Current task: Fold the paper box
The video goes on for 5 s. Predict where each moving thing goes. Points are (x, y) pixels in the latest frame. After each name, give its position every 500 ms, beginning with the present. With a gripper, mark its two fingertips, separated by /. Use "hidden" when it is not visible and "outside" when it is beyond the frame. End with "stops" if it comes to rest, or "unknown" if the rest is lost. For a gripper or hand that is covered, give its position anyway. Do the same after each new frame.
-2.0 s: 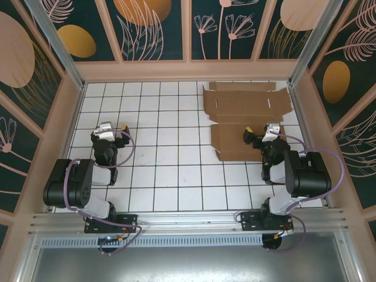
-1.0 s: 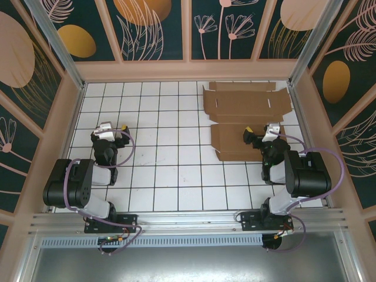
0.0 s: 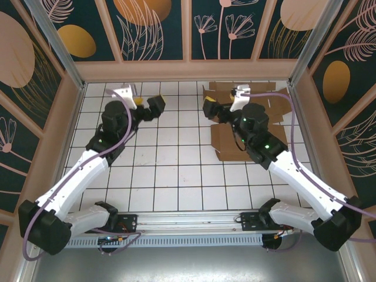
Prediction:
brown cardboard box blank: (247, 119) (247, 119) (249, 119) (234, 122) (209, 127) (198, 131) (194, 133) (194, 133) (191, 135) stops
robot's left gripper: (143, 98)/(161, 96) (148, 139)/(159, 128) (136, 129)/(153, 121) (134, 130)/(151, 122) (130, 130)/(147, 122) (135, 114)/(152, 104) (141, 108)/(157, 103) (143, 113)/(158, 110) (151, 113)/(164, 110) (150, 94)/(162, 92) (173, 133)/(173, 133)
robot's right gripper: (208, 98)/(230, 95) (204, 130)/(224, 130) (211, 137)/(222, 135) (218, 133)/(218, 133) (196, 154)/(196, 153) (189, 168)/(201, 158) (205, 147)/(210, 147) (212, 154)/(217, 154) (201, 165)/(206, 165) (195, 150)/(204, 150) (208, 128)/(209, 128)

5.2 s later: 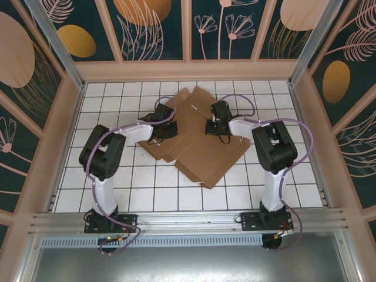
brown cardboard box blank: (190, 136) (196, 137) (189, 141) (190, 140) (191, 140) (192, 151) (192, 152) (191, 154) (189, 155) stops
robot's left gripper: (173, 132)/(173, 132) (185, 114)/(185, 114) (202, 121)/(202, 121) (180, 123)/(180, 123) (175, 150)/(175, 150) (172, 141)/(172, 141) (172, 143)/(172, 143) (172, 146)/(172, 146) (171, 149)/(171, 149) stops
robot's right gripper: (211, 129)/(211, 129) (214, 143)/(214, 143) (187, 161)/(187, 161) (205, 128)/(205, 128) (202, 134)/(202, 134) (204, 154)/(208, 154) (227, 142)/(237, 146) (229, 152)/(237, 157) (226, 149)/(230, 152) (225, 149)/(230, 152) (230, 154)/(230, 154)

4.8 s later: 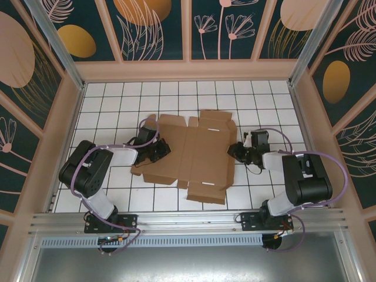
brown cardboard box blank: (188, 156) (190, 159) (189, 159) (190, 159) (191, 159) (200, 147) (203, 141) (196, 148) (188, 154) (185, 156) (185, 153)
robot's left gripper: (169, 151)/(169, 151) (170, 152)/(170, 152) (169, 152)/(169, 152) (169, 156)/(169, 156) (171, 159)/(171, 159) (180, 166)/(181, 166) (171, 144)/(171, 144) (164, 162)/(164, 162) (165, 161)/(165, 161) (165, 162)/(165, 162) (162, 161)/(162, 161)
robot's right gripper: (228, 151)/(230, 153) (229, 156)/(230, 157) (229, 155)/(230, 157) (227, 151)/(227, 154) (226, 150)/(226, 151) (232, 131)/(233, 131) (227, 128)/(227, 128) (212, 128)/(212, 127) (184, 138)/(184, 138) (177, 143)/(178, 143) (192, 128)/(194, 127)

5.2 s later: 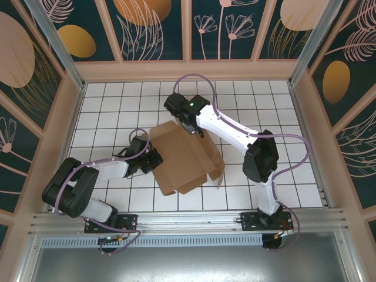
robot's left gripper: (161, 160)/(161, 160) (159, 160)/(159, 160) (159, 160)/(159, 160) (159, 161)/(159, 160) (158, 161)/(158, 161) (157, 161)/(157, 161) (161, 148)/(163, 147) (165, 146)/(166, 145) (175, 151)/(175, 151) (174, 156)/(174, 156) (176, 154)/(176, 154)
robot's right gripper: (200, 122)/(202, 121) (204, 124)/(208, 121) (205, 122)/(209, 118) (211, 119)/(211, 119) (218, 121)/(218, 120) (206, 119)/(206, 119) (200, 115)/(200, 114) (192, 108)/(199, 98) (212, 120)/(219, 119) (210, 138)/(215, 138) (202, 127)/(208, 127)

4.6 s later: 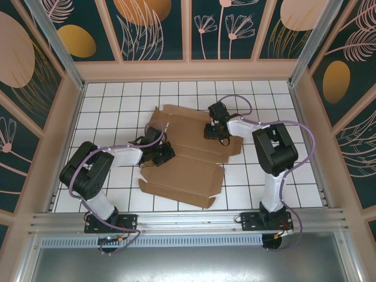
robot's left gripper: (174, 156)/(174, 156) (177, 151)/(177, 151) (196, 95)/(196, 95) (190, 109)/(190, 109) (189, 110)/(189, 110) (189, 109)/(189, 109) (189, 110)/(189, 109) (189, 109)/(189, 109) (189, 101)/(190, 100) (180, 130)/(180, 130) (181, 130)/(181, 130)
robot's right gripper: (208, 135)/(213, 135) (200, 127)/(207, 127) (214, 96)/(223, 98) (218, 104)/(227, 107) (214, 103)/(223, 105) (216, 107)/(226, 110) (211, 104)/(218, 105) (204, 109)/(211, 110) (233, 106)/(243, 110) (227, 122)/(236, 127) (224, 123)/(228, 126)

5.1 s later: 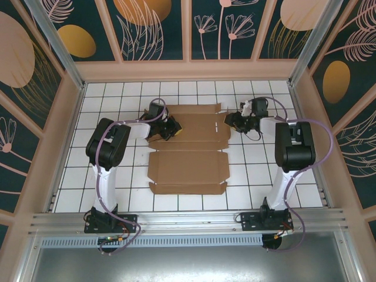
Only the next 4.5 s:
robot's right gripper: (224, 121)/(228, 124) (217, 122)/(219, 123) (203, 120)/(211, 121) (197, 122)/(207, 123) (193, 125)/(201, 127) (212, 114)/(221, 117) (226, 120)/(232, 121) (224, 127)/(226, 126) (234, 120)/(243, 121) (229, 124)/(231, 124)

